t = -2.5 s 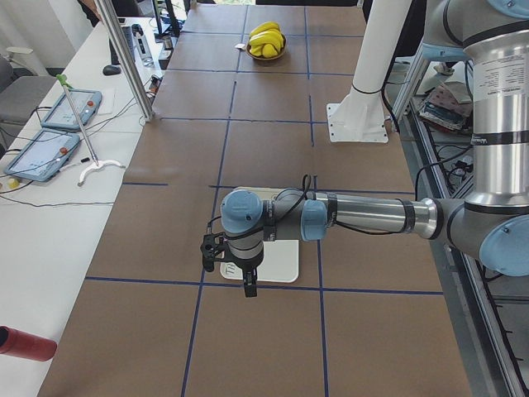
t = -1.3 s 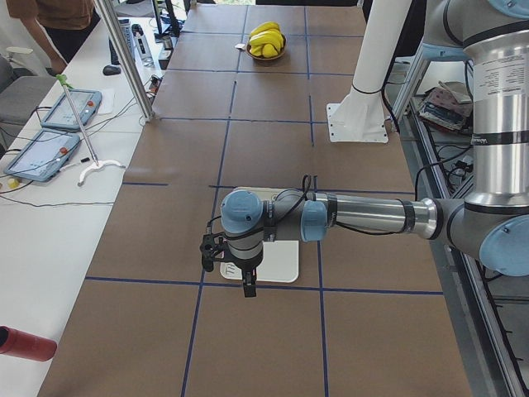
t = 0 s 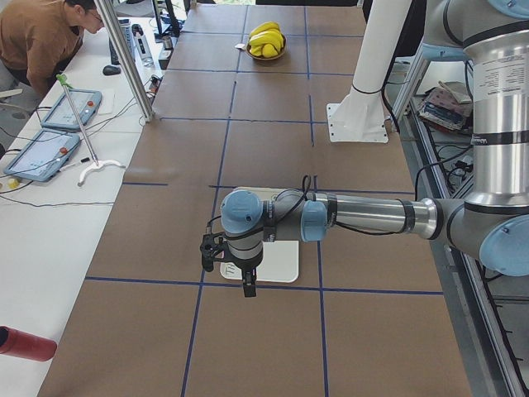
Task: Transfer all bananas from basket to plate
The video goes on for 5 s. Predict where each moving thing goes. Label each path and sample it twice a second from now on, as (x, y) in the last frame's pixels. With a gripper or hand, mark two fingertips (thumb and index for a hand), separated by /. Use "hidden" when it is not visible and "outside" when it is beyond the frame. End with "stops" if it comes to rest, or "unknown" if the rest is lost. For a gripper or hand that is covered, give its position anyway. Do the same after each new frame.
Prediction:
yellow banana: (264, 28) (264, 28) (264, 28) (264, 28) (264, 28) (264, 28) (264, 28) (264, 28) (264, 26) (259, 20) (247, 18)
hand on the right: outside outside (63, 78)/(68, 81) (86, 56)/(91, 60) (95, 48)/(101, 53) (97, 49)/(103, 54) (97, 49)/(103, 54) (95, 48)/(101, 53) stops
hand on the left: outside outside outside outside outside outside outside (57, 60)/(54, 65) (48, 58)/(46, 65) (38, 55)/(38, 63) (39, 56)/(40, 65)
robot's left gripper: (251, 290)/(250, 260) (250, 288)/(249, 257) (238, 277)/(240, 247) (238, 275)/(240, 245) (241, 272)/(242, 242) (241, 272)/(242, 242) (240, 271)/(242, 241) (240, 271)/(242, 241) (240, 270)/(241, 240) (238, 267)/(240, 237) (233, 257)/(237, 228)
robot's right gripper: outside outside (256, 2)/outside (263, 12)/(260, 7) (271, 19)/(268, 15) (271, 25)/(268, 21) (271, 27)/(268, 22) (271, 27)/(269, 23) (270, 27)/(269, 25) (269, 17)/(268, 15) (256, 12)/(255, 11)

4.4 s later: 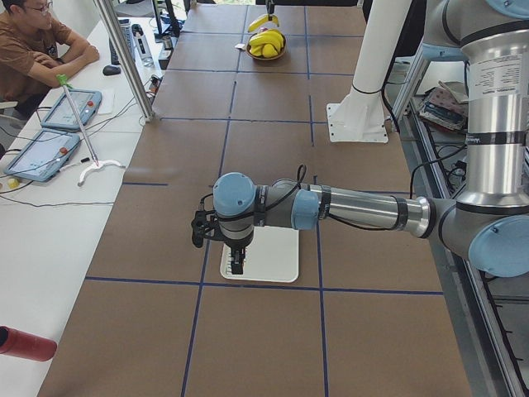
yellow banana: (263, 21) (250, 18) (241, 23) (239, 42) hidden hidden hidden hidden (264, 69) (262, 72) (260, 79)
robot's left gripper: (239, 268)/(241, 238) (236, 263)/(239, 233) (222, 231)/(226, 202) (214, 176)/(216, 151) (223, 128)/(219, 106) (237, 95)/(229, 73) (248, 82)/(241, 60) (250, 80)/(243, 60) (248, 76)/(244, 65) (248, 74)/(245, 66) (246, 84)/(243, 76)
robot's right gripper: (270, 21)/(269, 19) (261, 12)/(260, 11) (245, 23)/(244, 22) (244, 45)/(243, 43) (253, 57)/(252, 56) (262, 69)/(261, 69) (266, 69)/(265, 69) (270, 68)/(268, 68) (271, 68)/(269, 69) (273, 64)/(269, 66) (272, 57)/(268, 60)

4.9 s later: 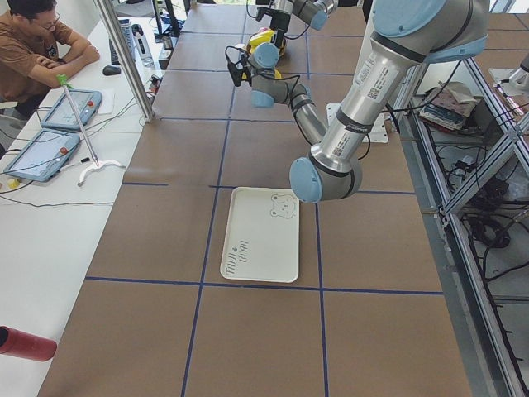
yellow banana: (261, 74) (252, 112) (254, 179) (254, 212) (253, 232) (252, 249) (250, 252) (251, 255) stops
robot's left gripper: (247, 80)/(244, 72) (238, 116)/(235, 109) (236, 184)/(235, 176) (245, 230)/(244, 221) (242, 251)/(241, 243) (235, 252)/(234, 244) (235, 253)/(234, 242) (237, 255)/(235, 234) (237, 241)/(235, 218) (234, 236)/(233, 213) (234, 235)/(232, 212)
robot's right gripper: (273, 59)/(269, 61) (260, 49)/(259, 49) (255, 47)/(255, 45) (253, 45)/(254, 42) (253, 44)/(253, 41) (253, 42)/(253, 39) (252, 40)/(253, 37) (253, 33)/(253, 28) (260, 28)/(259, 21) (264, 30)/(263, 22) (266, 33)/(265, 25)

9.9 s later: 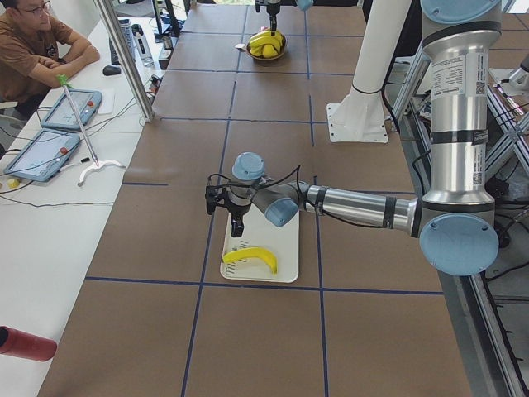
yellow banana: (266, 36) (266, 34) (266, 33) (263, 32) (259, 30) (258, 33) (264, 52) (270, 70) (273, 78) (274, 80) (276, 81)
robot's left gripper: (234, 234)/(232, 212) (234, 235)/(232, 212) (234, 235)/(232, 212) (234, 234)/(232, 211) (231, 230)/(230, 207) (217, 194)/(216, 172) (225, 145)/(219, 123) (240, 105)/(230, 85) (257, 90)/(248, 70) (264, 85)/(256, 66) (265, 84)/(259, 69)
robot's right gripper: (273, 35)/(272, 30) (272, 36)/(271, 31) (272, 35)/(271, 32) (272, 26)/(272, 22) (268, 19)/(267, 16) (264, 30)/(263, 29) (268, 50)/(267, 48) (275, 70)/(274, 69) (279, 75)/(278, 74) stops

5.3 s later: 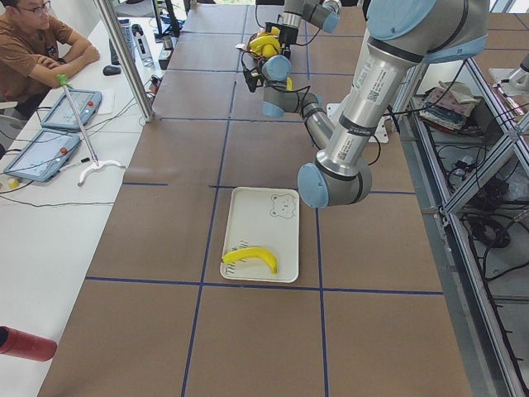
yellow banana: (276, 81) (267, 94) (258, 106) (256, 146) (257, 196) (257, 225) (255, 233) (254, 240) stops
robot's left gripper: (264, 81)/(261, 72) (264, 82)/(261, 73) (250, 103)/(247, 95) (240, 154)/(237, 145) (247, 209)/(245, 201) (247, 234)/(244, 225) (247, 237)/(241, 219) (252, 215)/(247, 193) (252, 208)/(247, 187) stops
robot's right gripper: (280, 76)/(279, 75) (281, 72)/(278, 71) (276, 66)/(274, 65) (268, 62)/(268, 59) (260, 55)/(261, 50) (258, 54)/(260, 48) (256, 50)/(258, 44) (257, 42)/(258, 35) (264, 34)/(262, 25) (267, 36)/(264, 27) (269, 40)/(266, 31)

